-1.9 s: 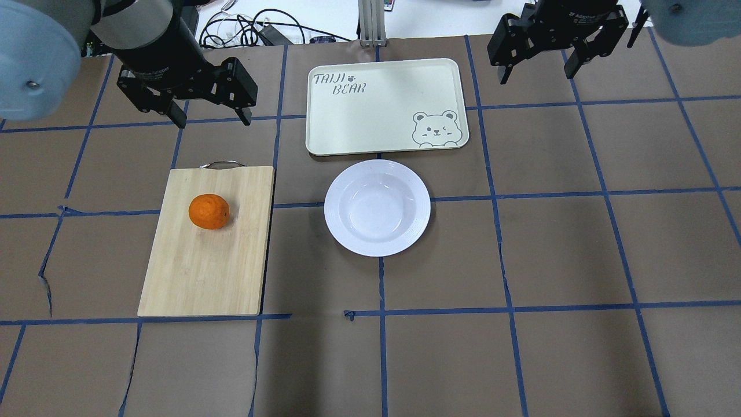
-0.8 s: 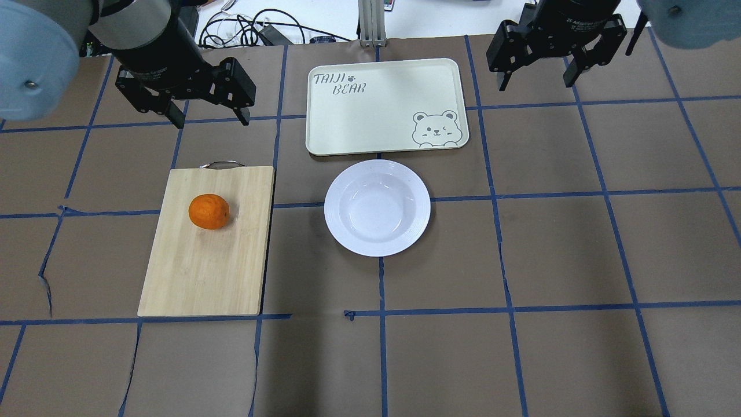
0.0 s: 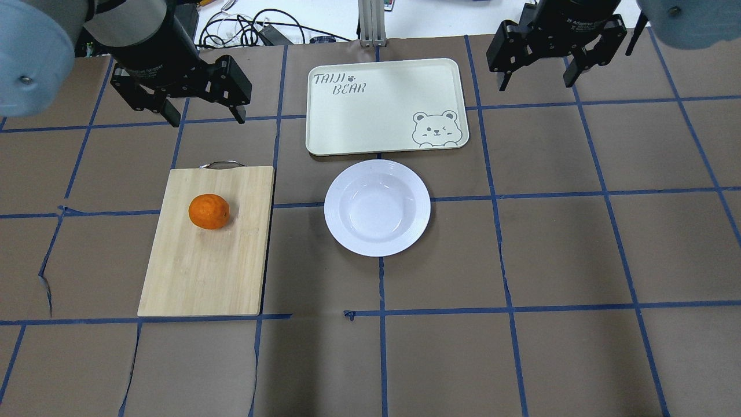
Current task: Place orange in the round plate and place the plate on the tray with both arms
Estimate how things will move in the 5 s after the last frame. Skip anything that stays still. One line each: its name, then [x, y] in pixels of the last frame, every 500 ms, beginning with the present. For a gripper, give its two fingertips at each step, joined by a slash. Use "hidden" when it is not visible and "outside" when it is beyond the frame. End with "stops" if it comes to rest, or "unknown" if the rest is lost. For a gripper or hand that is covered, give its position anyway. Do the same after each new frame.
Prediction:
orange: [210, 212] [210, 212] [210, 212] [210, 212] [210, 212] [212, 205] [217, 192] [244, 184] [313, 192] [363, 208] [377, 215]
robot's left gripper: [180, 121]/[240, 117] [180, 121]/[239, 117] [182, 147]/[236, 145] [175, 182]/[223, 183] [178, 201]/[221, 203] [187, 212]/[228, 215] [193, 205]/[224, 207] [228, 185]/[261, 183] [310, 197]/[343, 190] [354, 218]/[385, 210] [357, 220]/[393, 212]

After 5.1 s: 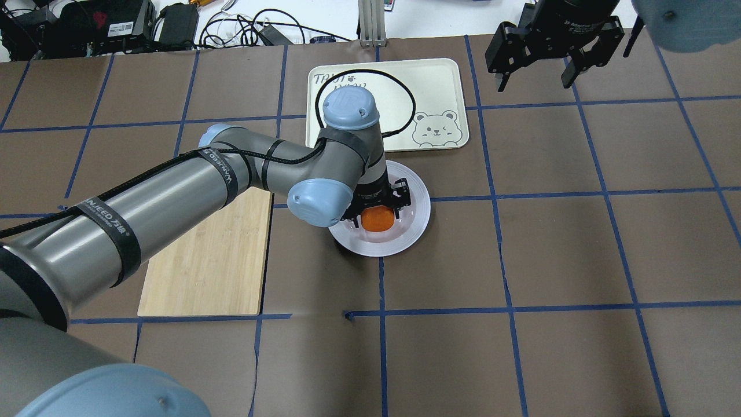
robot's left gripper: [355, 217]/[394, 209] [340, 186]/[385, 176] [305, 172]/[357, 161] [291, 158]/[348, 149] [252, 136]/[311, 131] [194, 119]/[255, 119] [190, 120]/[250, 119] [193, 123]/[253, 123] stops
robot's right gripper: [498, 89]/[558, 87] [494, 84]/[552, 85] [464, 119]/[513, 126] [436, 171]/[476, 180] [409, 186]/[445, 195] [399, 195]/[434, 204] [396, 197]/[431, 205] [394, 203]/[427, 210] [394, 204]/[423, 210] [397, 205]/[419, 210] [402, 207]/[414, 209]

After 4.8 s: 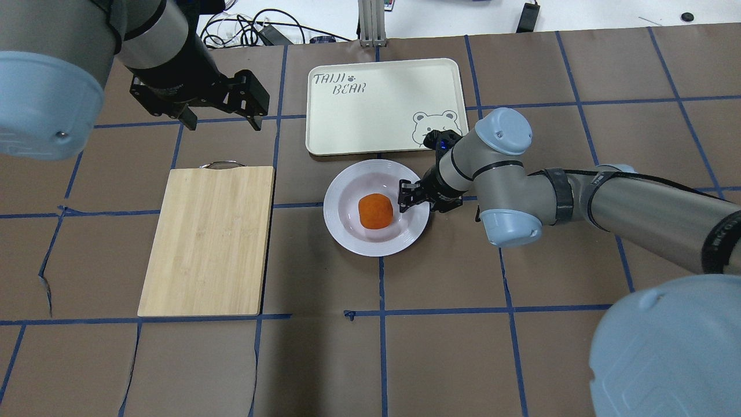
orange: [375, 211] [376, 210] [375, 205] [373, 192] [369, 165] [366, 133] [376, 122] [385, 111] stops
white round plate: [376, 207] [378, 207] [379, 202] [377, 190] [374, 163] [372, 131] [381, 116] [391, 101] stops
robot's right gripper: [399, 206]/[417, 210] [405, 207]/[411, 208] [406, 206]/[410, 207] [406, 190]/[408, 191] [404, 172]/[407, 173] [399, 113]/[402, 114] [411, 94]/[413, 95] [419, 100]/[422, 101] [435, 82]/[460, 94] [473, 67]/[513, 77] [482, 79]/[538, 81]

